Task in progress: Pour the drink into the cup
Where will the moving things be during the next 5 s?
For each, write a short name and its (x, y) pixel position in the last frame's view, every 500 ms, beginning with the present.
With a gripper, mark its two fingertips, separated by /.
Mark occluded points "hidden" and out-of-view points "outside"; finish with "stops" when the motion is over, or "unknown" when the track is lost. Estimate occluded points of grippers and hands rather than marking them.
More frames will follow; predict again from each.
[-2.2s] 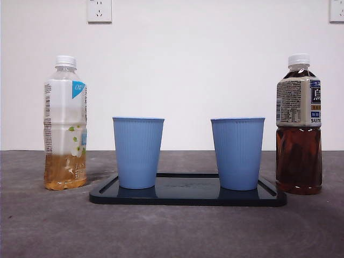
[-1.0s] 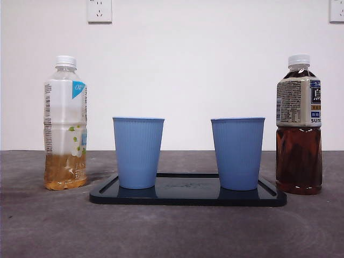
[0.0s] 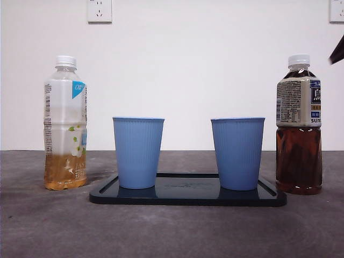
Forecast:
dark oolong tea bottle: (299, 126) (299, 126) (299, 126) (300, 126) (308, 125) (324, 85) (327, 43) (317, 67) (312, 82) (309, 68) (304, 43)
right gripper: (330, 62)/(343, 82) (296, 123)/(343, 136) (280, 137)/(325, 146) (276, 142)/(319, 149) (286, 141)/(320, 145) (311, 103)/(338, 98) (337, 66)/(343, 52) (342, 89)/(343, 72) (337, 99)/(343, 82) (326, 87)/(338, 71) (294, 65)/(323, 56)

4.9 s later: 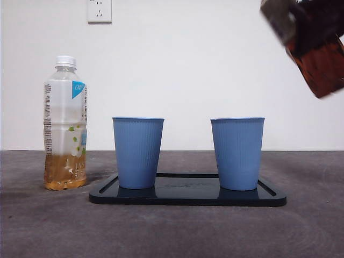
dark oolong tea bottle: (303, 32) (307, 71) (296, 111) (293, 126) stops
left gripper: outside outside outside outside outside (29, 29)/(5, 52) (70, 98)/(22, 115) (78, 134)/(28, 143) (88, 144)/(41, 150) (89, 148)/(43, 152) (84, 146)/(49, 148)
right gripper: (296, 55)/(324, 42) (287, 91)/(321, 91) (277, 128)/(309, 128) (271, 143)/(308, 143) (275, 138)/(317, 140) (295, 102)/(337, 113) (302, 38)/(341, 63) (314, 16)/(343, 40) stops

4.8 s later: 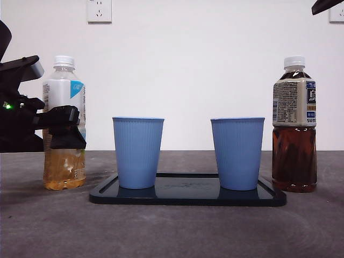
white-labelled amber tea bottle: (64, 125) (63, 125) (53, 110) (46, 78) (43, 58) (43, 59) (46, 77) (49, 86) (51, 92) (55, 46) (58, 56)
left gripper: (85, 146)/(47, 149) (81, 146)/(51, 147) (67, 135)/(37, 131) (49, 104)/(22, 95) (33, 82)/(11, 70) (21, 84)/(4, 71) (16, 99)/(3, 85) (19, 106)/(5, 93) (22, 111)/(8, 97) (56, 68)/(27, 61) (76, 79)/(42, 80)
right gripper: (313, 12)/(343, 37) (314, 18)/(343, 41) (314, 18)/(343, 42) (314, 19)/(343, 42) (317, 27)/(343, 49) (320, 33)/(343, 55) (320, 36)/(343, 57) (321, 38)/(343, 58) (322, 39)/(343, 60) (323, 41)/(343, 61) (326, 44)/(343, 63)

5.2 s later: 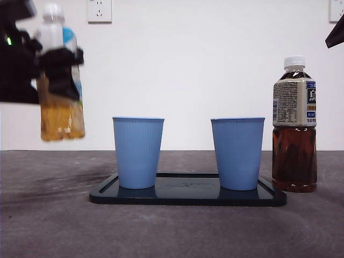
white-labelled amber tea bottle: (59, 75) (70, 119) (69, 124) stops
left gripper: (79, 98)/(46, 102) (88, 140)/(57, 143) (90, 150)/(53, 152) (79, 140)/(29, 141) (50, 89)/(12, 99) (22, 72)/(0, 85) (22, 71)/(0, 84) outside outside outside outside

